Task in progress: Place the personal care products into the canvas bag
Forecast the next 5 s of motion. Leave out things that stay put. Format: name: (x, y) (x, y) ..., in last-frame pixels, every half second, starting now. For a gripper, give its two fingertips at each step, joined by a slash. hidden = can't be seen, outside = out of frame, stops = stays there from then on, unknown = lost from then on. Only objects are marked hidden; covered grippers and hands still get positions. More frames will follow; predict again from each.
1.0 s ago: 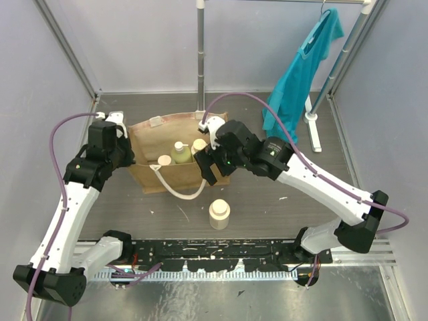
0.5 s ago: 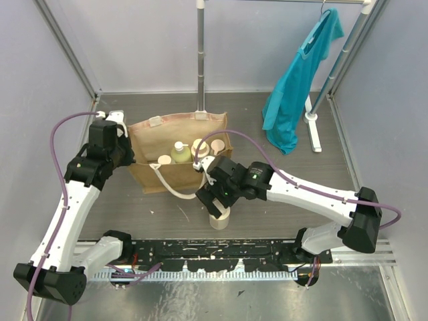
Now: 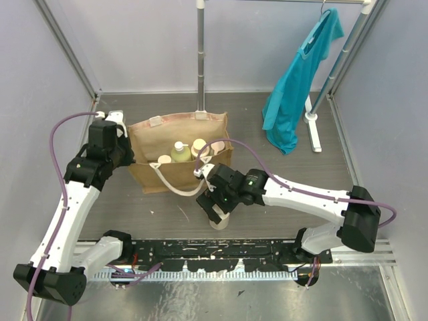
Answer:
beige bottle: (219, 214) (219, 214) (219, 214) (205, 192) (188, 161) (170, 154) (164, 154) (179, 154) (189, 160) (188, 164) (185, 163)
right gripper: (217, 223)/(229, 211) (216, 225)/(225, 216) (216, 223)/(225, 215) (205, 202)/(217, 193) (193, 170)/(211, 162) (172, 158)/(190, 149) (164, 157)/(181, 148) (173, 164)/(187, 155) (181, 171)/(193, 162) (181, 173)/(192, 164) (177, 172)/(189, 164)

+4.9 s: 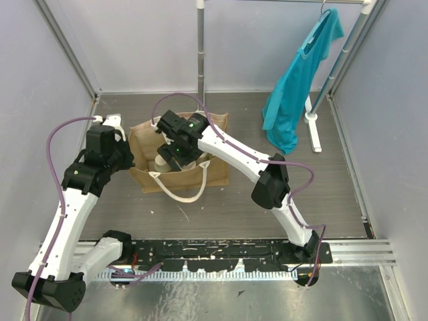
beige bottle: (185, 163) (185, 165) (183, 167) (180, 170) stops
left gripper: (134, 165)/(130, 167) (134, 165)/(130, 167) (134, 165)/(131, 167) (134, 165)/(131, 167) (134, 164)/(131, 166) (135, 163)/(132, 165) (133, 159)/(128, 161) (125, 146)/(115, 150) (119, 135)/(104, 141) stops
right gripper: (177, 172)/(189, 164) (177, 173)/(189, 165) (176, 175)/(187, 166) (172, 176)/(183, 167) (171, 176)/(183, 167) (168, 172)/(182, 161) (175, 158)/(189, 148) (200, 134)/(215, 127) (230, 114)/(244, 110) (256, 120)/(270, 117) (261, 124)/(275, 122)

